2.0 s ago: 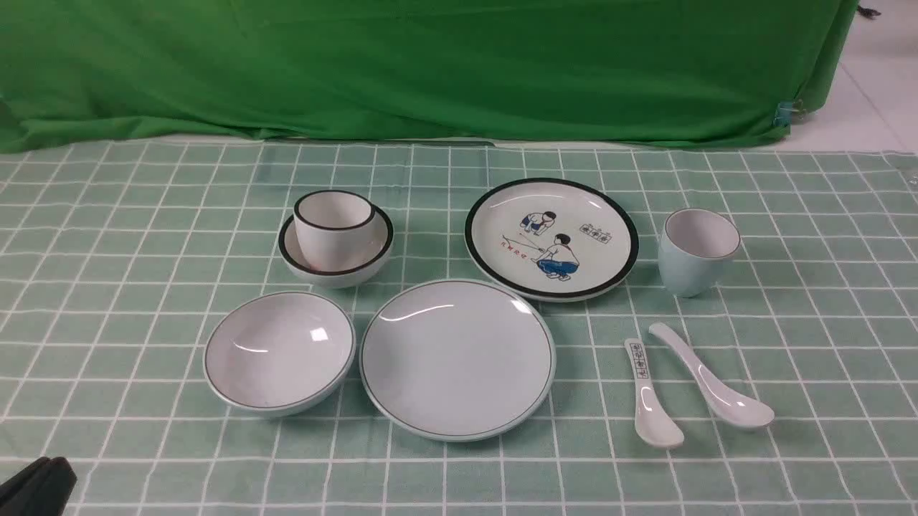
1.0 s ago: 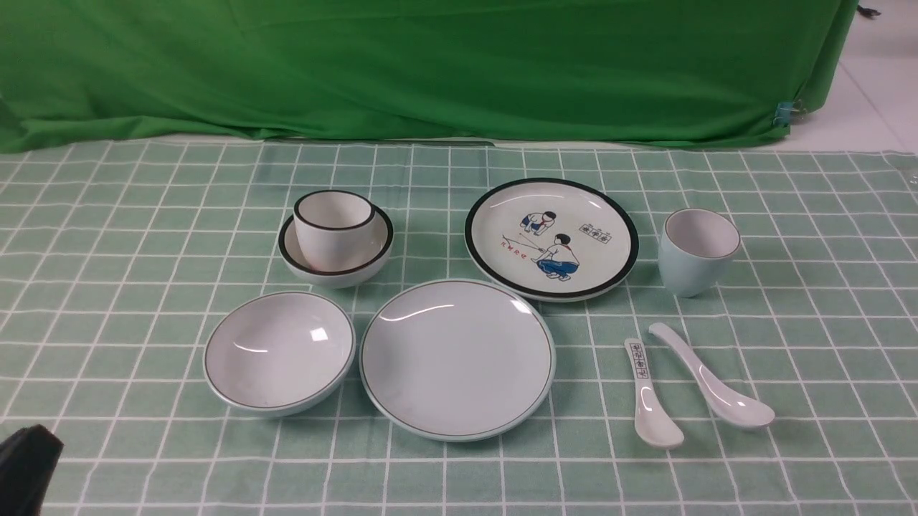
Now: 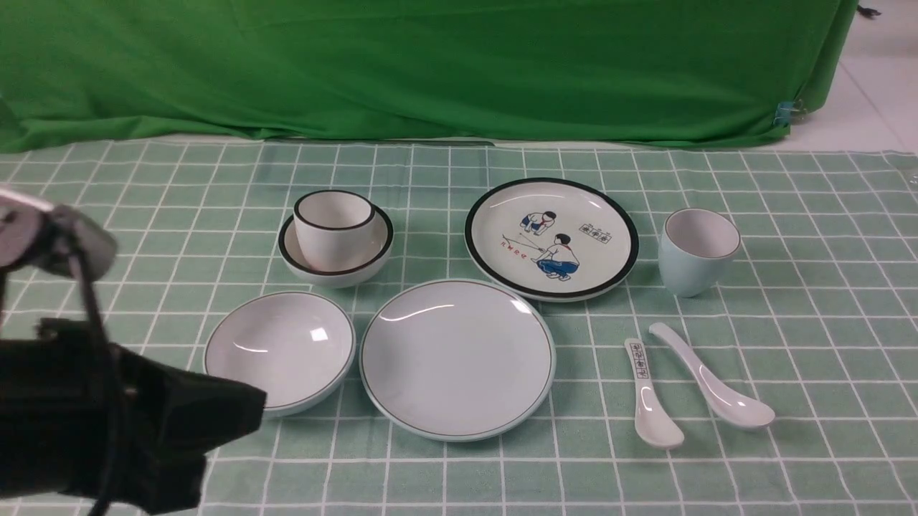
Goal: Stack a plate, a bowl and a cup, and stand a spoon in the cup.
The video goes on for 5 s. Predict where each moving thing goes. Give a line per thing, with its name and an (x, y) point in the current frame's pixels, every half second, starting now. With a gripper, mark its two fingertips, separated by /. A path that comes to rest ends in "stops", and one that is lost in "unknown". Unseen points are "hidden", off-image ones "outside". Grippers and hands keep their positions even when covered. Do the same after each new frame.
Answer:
pale blue shallow bowl: (280, 353) (280, 353) (280, 353) (280, 353) (276, 350) (350, 334) (456, 324) (449, 344) stops
robot's left gripper: (245, 402)/(246, 403) (329, 440)/(331, 441) (331, 368)/(338, 378) (316, 369)/(340, 413) (321, 405)/(326, 414) (390, 381)/(391, 384) (490, 377)/(491, 380) (477, 398)/(483, 412) (501, 325)/(529, 366) (360, 338)/(361, 338) (282, 393)/(283, 394)
robot's right gripper: outside outside (898, 436)/outside (892, 436)/outside (890, 439)/(917, 419) (887, 425)/(914, 405) (887, 425)/(914, 405) (864, 420)/(911, 388) (753, 376)/(796, 344) (696, 235)/(730, 216) (650, 229)/(679, 215)

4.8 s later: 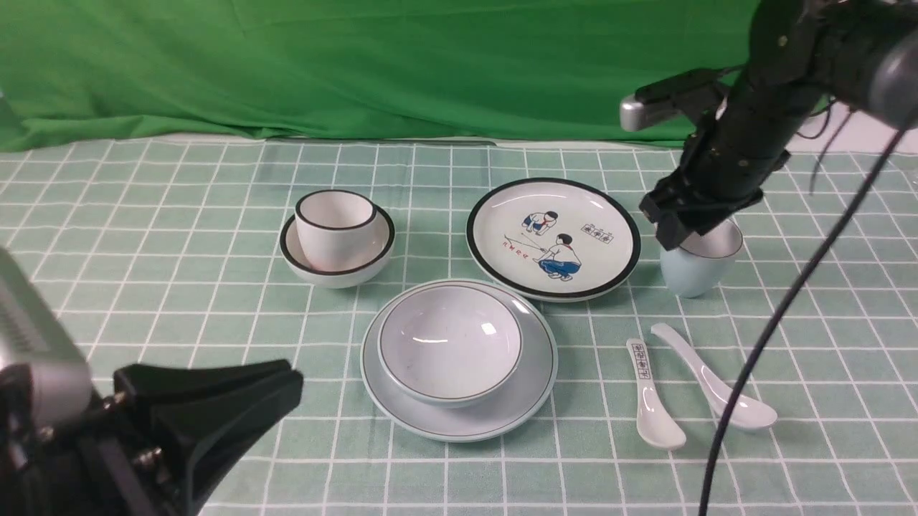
pale blue cup: (699, 252) (665, 231) (581, 237) (479, 308) (460, 327) stops
plain white ceramic spoon: (713, 380) (713, 380) (713, 380) (713, 380) (713, 380) (713, 380) (713, 380) (713, 380) (719, 374) (694, 336) (497, 254)
robot's left gripper: (292, 379)/(293, 379) (283, 395)/(284, 397) (284, 406)/(285, 407) (286, 421)/(287, 422) stops
robot's right gripper: (663, 225)/(694, 209) (661, 250)/(673, 244) (531, 223)/(538, 219) (414, 317)/(421, 311) (422, 334)/(442, 316) (413, 232)/(447, 204) (670, 296)/(699, 275) (663, 333)/(695, 314) (677, 348)/(690, 339) (661, 274)/(676, 266) (475, 198)/(496, 186)

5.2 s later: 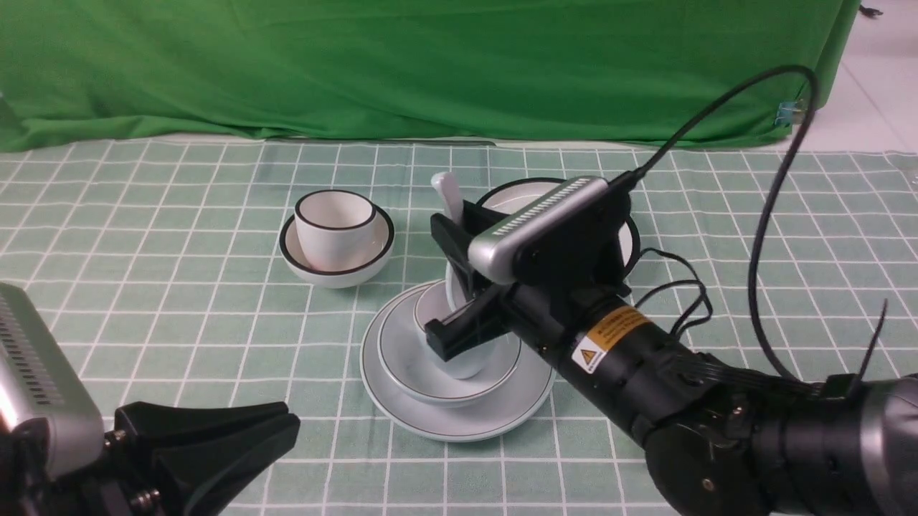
plain white ceramic spoon: (458, 258) (451, 268) (444, 277) (438, 287) stops
robot's left gripper: (286, 425)/(287, 427) (286, 425)/(287, 427) (286, 425)/(287, 427) (286, 425)/(287, 426) (273, 410)/(275, 411) (200, 473)/(202, 474) (220, 505)/(222, 507) stops
robot's right gripper: (433, 204)/(452, 192) (424, 210)/(441, 200) (424, 241)/(444, 230) (425, 234)/(464, 212) (552, 246)/(585, 220) (741, 398)/(744, 395) (740, 415)/(745, 410) outside outside stops

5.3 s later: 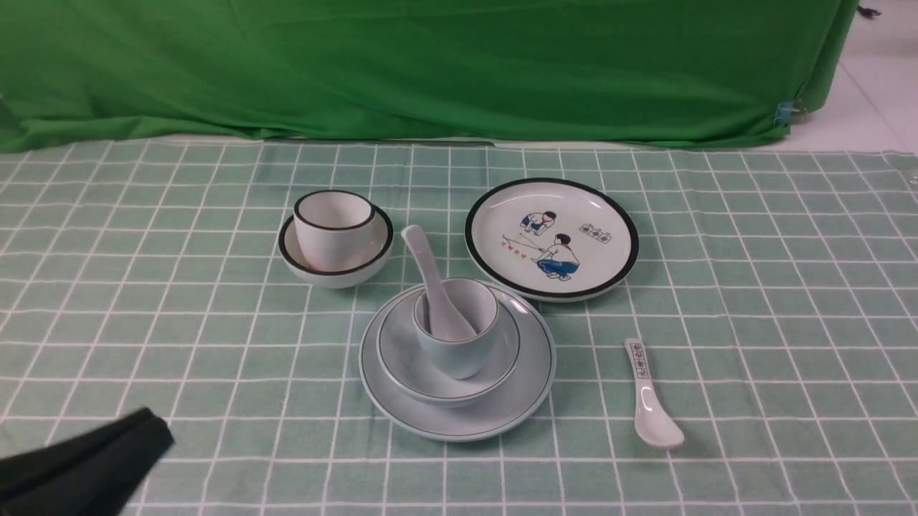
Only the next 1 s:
robot's left gripper: (166, 435)/(168, 436) (45, 460)/(47, 460) (40, 464)/(42, 464)

